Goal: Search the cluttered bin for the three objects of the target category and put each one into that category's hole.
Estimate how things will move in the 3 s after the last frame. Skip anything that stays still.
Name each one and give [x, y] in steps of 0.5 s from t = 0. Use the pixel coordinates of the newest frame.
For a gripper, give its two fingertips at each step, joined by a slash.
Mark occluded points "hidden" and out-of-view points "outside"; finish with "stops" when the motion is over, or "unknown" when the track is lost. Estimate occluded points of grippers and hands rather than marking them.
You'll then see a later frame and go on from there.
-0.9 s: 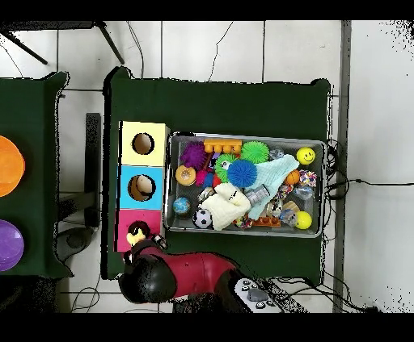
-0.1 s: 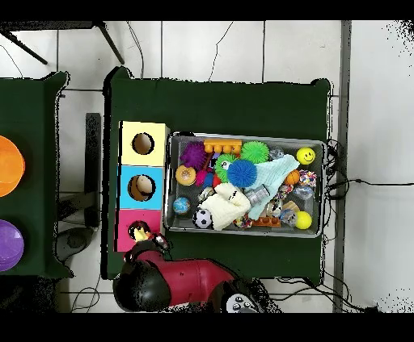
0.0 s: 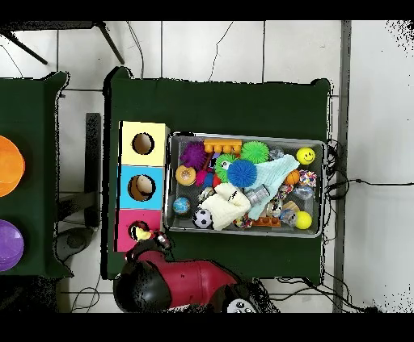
gripper: [144, 239]/[155, 230] [149, 236]/[160, 228] [150, 237]/[161, 229] [150, 239]/[161, 231] [151, 239]/[162, 231] [152, 243]/[163, 235] [156, 238]/[167, 230]

